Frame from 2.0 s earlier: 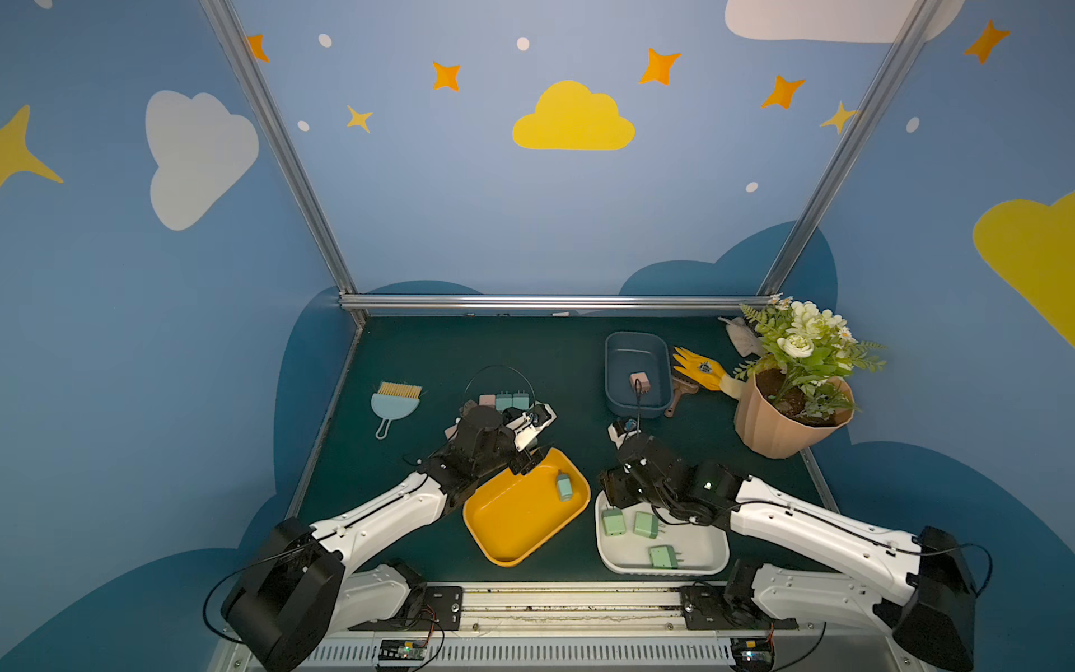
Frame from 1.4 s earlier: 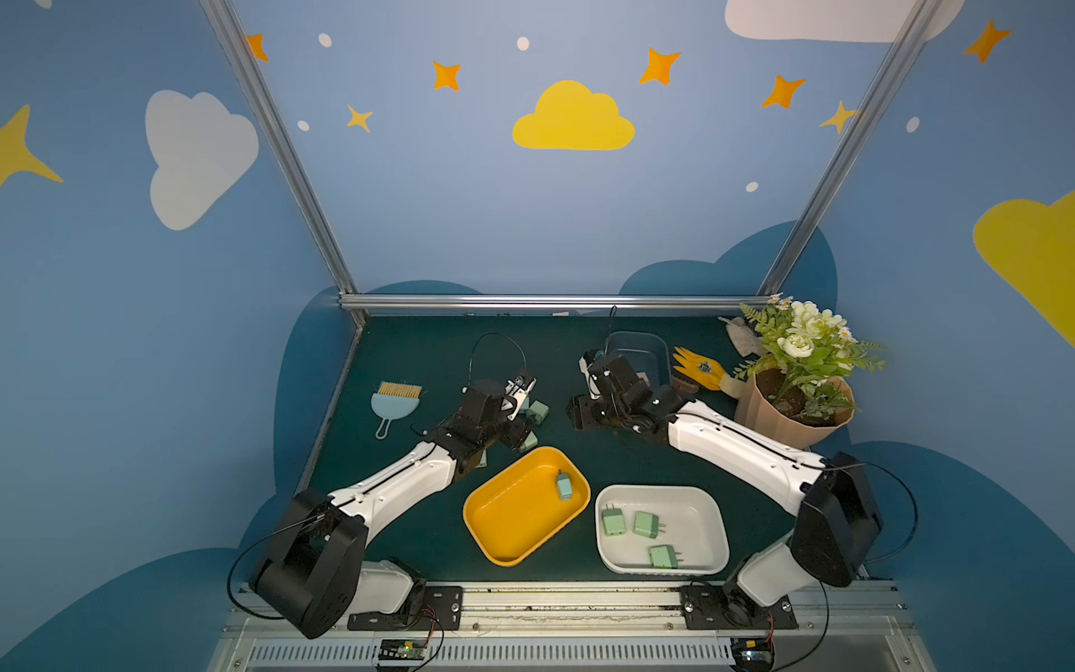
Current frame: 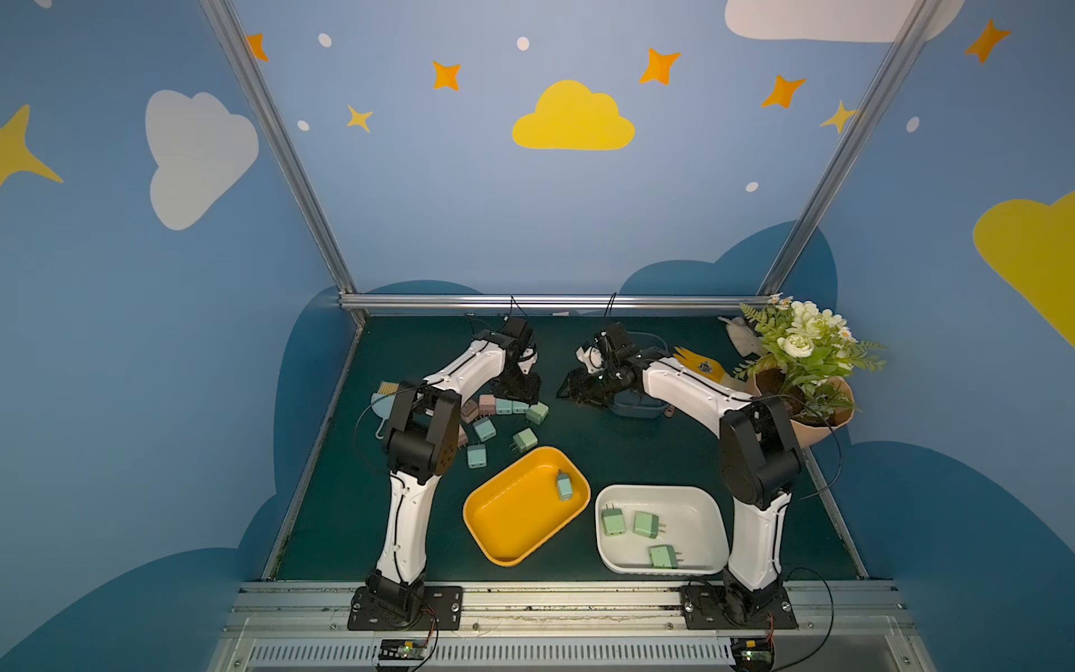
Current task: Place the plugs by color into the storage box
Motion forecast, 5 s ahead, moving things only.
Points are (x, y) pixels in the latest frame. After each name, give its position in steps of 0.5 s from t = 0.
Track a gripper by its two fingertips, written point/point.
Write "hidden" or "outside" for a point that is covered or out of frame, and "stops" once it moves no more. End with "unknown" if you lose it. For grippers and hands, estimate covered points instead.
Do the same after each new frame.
light blue plug: (519, 405) (519, 405) (521, 405) (521, 403) (522, 400) hidden hidden hidden (539, 482) stops
robot's left gripper: (514, 397)/(535, 402) (514, 397)/(532, 401) (517, 399)/(530, 403) (518, 392)/(531, 397) (523, 396)/(537, 403) (525, 457)/(541, 466) (528, 478)/(544, 486) (529, 458)/(550, 475) (503, 408)/(521, 417) (490, 397)/(510, 403) (500, 403)/(518, 412)
robot's right gripper: (557, 396)/(575, 402) (557, 398)/(574, 403) (554, 398)/(571, 403) (553, 401)/(570, 404) (554, 420)/(571, 419) (568, 467)/(588, 463) (578, 479)/(599, 470) (577, 466)/(598, 454) (564, 426)/(586, 414) (541, 398)/(565, 389) (531, 404)/(552, 398)

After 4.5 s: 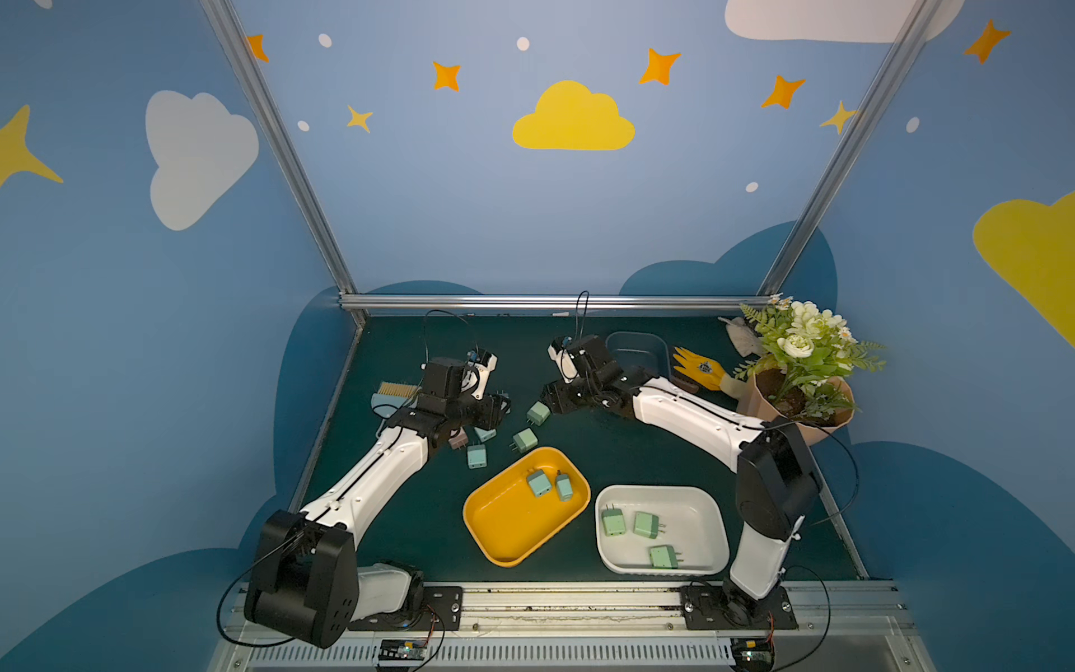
green plug: (537, 412) (537, 412) (537, 412) (537, 413) (539, 413) (548, 410) (584, 451) (621, 487) hidden hidden hidden
robot's left gripper: (490, 397)/(510, 403) (500, 402)/(517, 412) (514, 410)/(530, 420) (516, 411)/(531, 423) (515, 403)/(530, 415) (517, 398)/(531, 412) (554, 433)/(563, 455) (577, 465)/(582, 491) (591, 484)/(594, 511) stops
robot's right gripper: (542, 398)/(565, 389) (531, 404)/(552, 398) (532, 413)/(551, 408) (531, 419)/(548, 410) (534, 418)/(546, 411) (543, 413)/(556, 407) (583, 459)/(598, 452) (626, 493)/(643, 488) (663, 517)/(682, 518) (683, 516)/(706, 525) (674, 516)/(705, 525)

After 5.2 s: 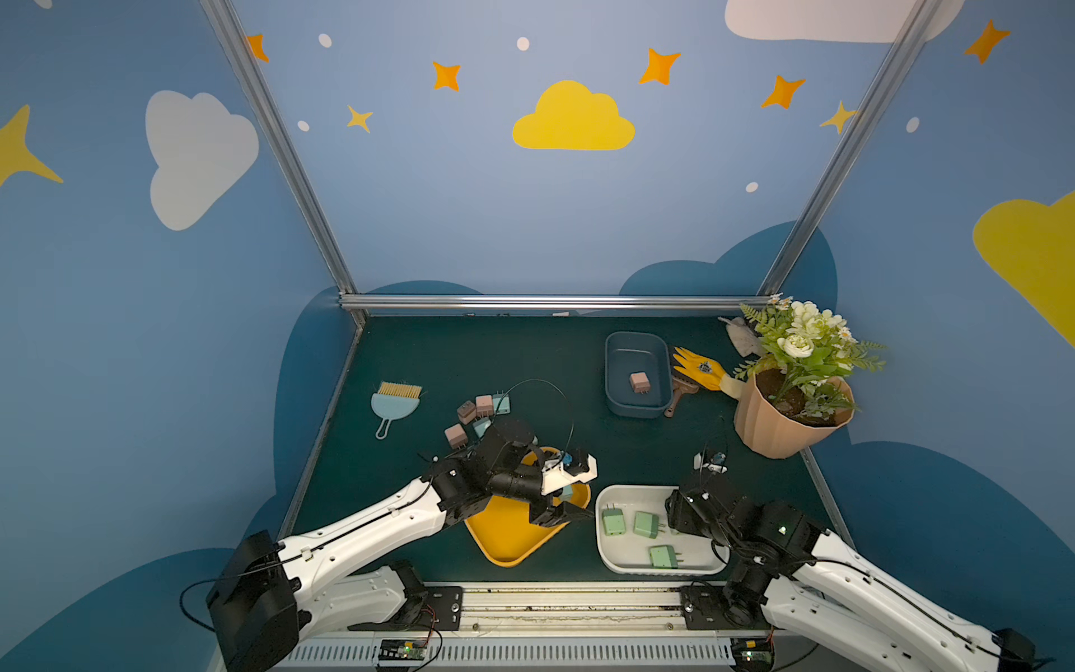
robot's left gripper: (590, 482)/(593, 513) (565, 457)/(575, 486) (523, 427)/(542, 445) (485, 424)/(508, 432) (471, 431)/(493, 434) (472, 428)/(495, 429) (473, 432)/(496, 435) (474, 430)/(491, 433) (478, 428)/(493, 432) (487, 424)/(502, 430) (504, 463)/(520, 471)
robot's right gripper: (667, 501)/(695, 506) (616, 457)/(640, 452) (570, 431)/(593, 425) (533, 411)/(554, 402) (504, 410)/(522, 401) (517, 414)/(535, 409) (522, 412)/(538, 411) (532, 422)/(548, 422) (535, 438)/(552, 434) (548, 439)/(565, 433) (565, 456)/(583, 447)

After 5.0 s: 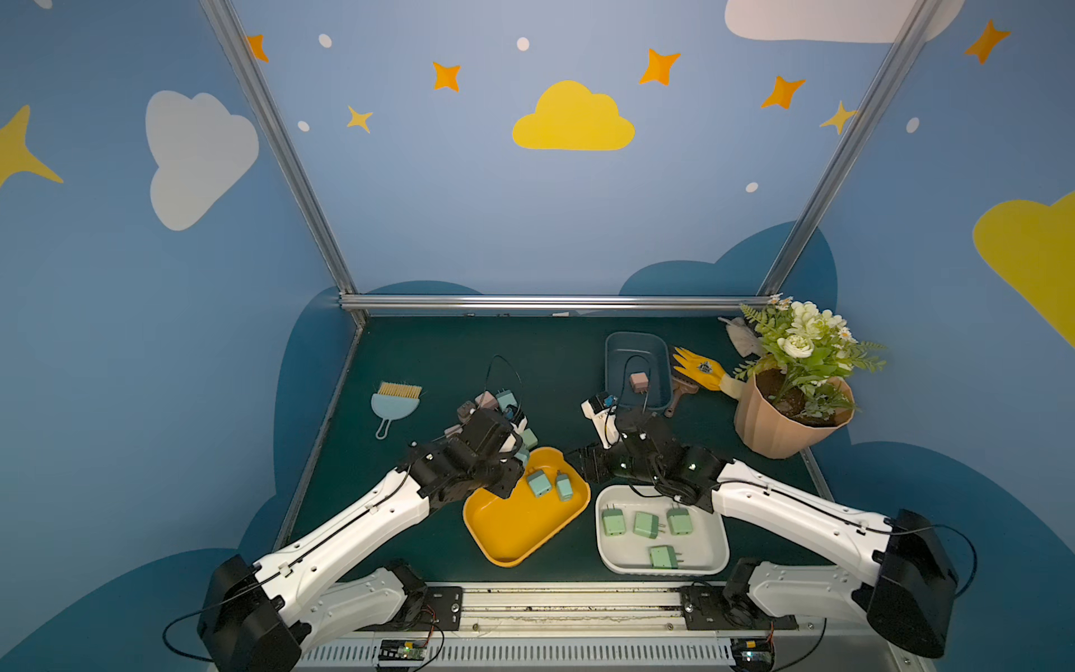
green plug: (524, 440) (524, 440) (524, 440) (524, 440) (524, 440) (524, 440) (525, 440) (527, 440) (530, 432) (539, 435) (554, 446)
robot's left gripper: (504, 463)/(520, 471) (503, 494)/(523, 504) (499, 491)/(523, 504) (482, 462)/(514, 476) (465, 435)/(499, 446) (472, 435)/(503, 451) (472, 431)/(502, 447) (474, 431)/(502, 447) (472, 429)/(501, 444) (478, 431)/(503, 446) (485, 435)/(510, 451)
robot's right gripper: (565, 456)/(583, 447) (548, 443)/(568, 433) (545, 445)/(565, 434) (531, 432)/(554, 419) (516, 419)/(540, 407) (516, 438)/(539, 427) (515, 445)/(535, 436) (519, 439)/(533, 432) (518, 426)/(532, 419) (534, 442)/(549, 437) (547, 448)/(562, 443)

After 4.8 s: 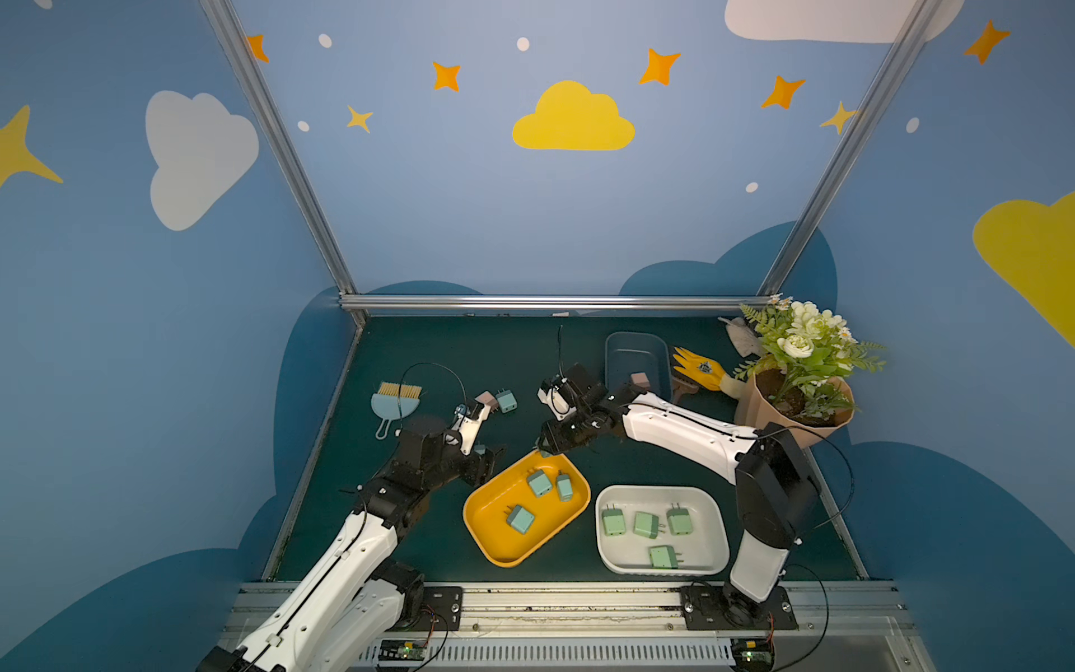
green plug: (546, 444) (572, 461) (611, 495) (630, 521) (630, 540) stops
robot's left gripper: (480, 432)/(505, 447) (501, 446)/(524, 467) (540, 460)/(558, 489) (582, 479)/(590, 515) (580, 473)/(591, 509) (571, 459)/(586, 494) (552, 447)/(572, 479) (517, 414)/(544, 437) (503, 407)/(530, 422) (487, 405)/(513, 412) (460, 398)/(485, 401)
robot's right gripper: (541, 446)/(555, 441) (561, 452)/(576, 446) (608, 496)/(624, 493) (637, 531)/(655, 530) (635, 547)/(659, 546) (632, 526)/(656, 524) (608, 503)/(629, 498) (582, 450)/(605, 440) (559, 441)/(583, 432) (538, 427)/(561, 417) (503, 397)/(518, 391)

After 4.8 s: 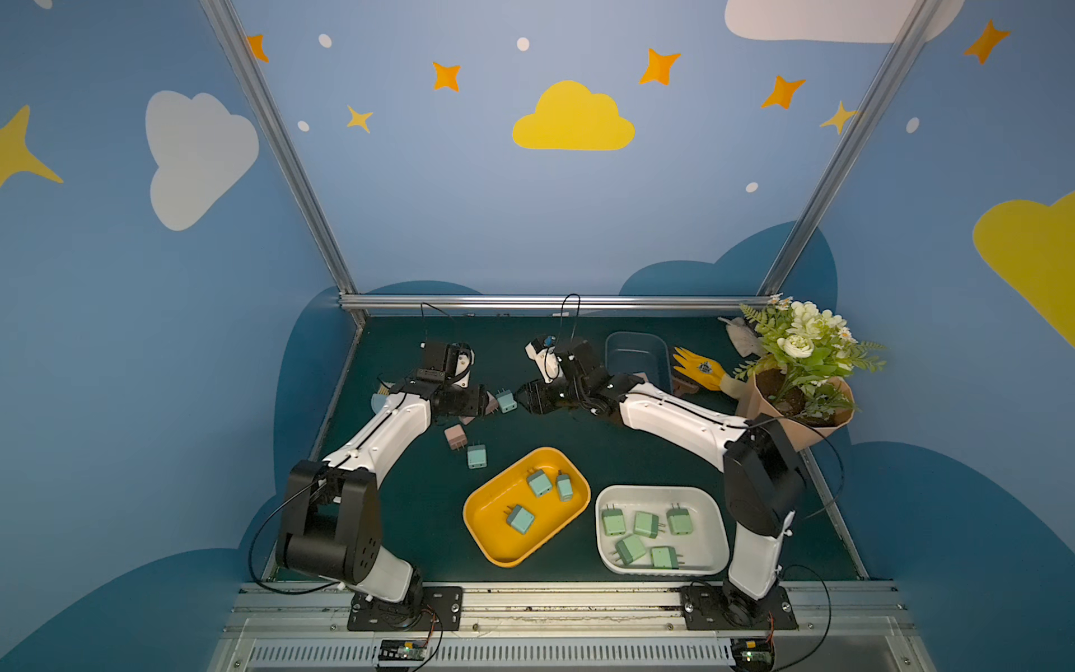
pink plug: (485, 402) hidden hidden hidden hidden (487, 400) (521, 394) (573, 385) (613, 381) (625, 388) hidden
robot's left gripper: (462, 399)/(487, 401) (460, 397)/(486, 402) (469, 397)/(497, 408) (466, 391)/(495, 402) (466, 392)/(495, 404) (468, 389)/(497, 401) (497, 394)/(522, 411) (559, 403)/(581, 423) (591, 401)/(612, 420) (603, 398)/(623, 414) (605, 401)/(627, 416)
robot's right gripper: (514, 398)/(531, 391) (482, 394)/(495, 387) (480, 401)/(494, 391) (473, 420)/(486, 406) (480, 417)/(489, 408) (483, 413)/(493, 406) (516, 402)/(527, 398) (570, 391)/(582, 389) (619, 381)/(631, 383) (613, 376)/(629, 382) (612, 386)/(629, 389)

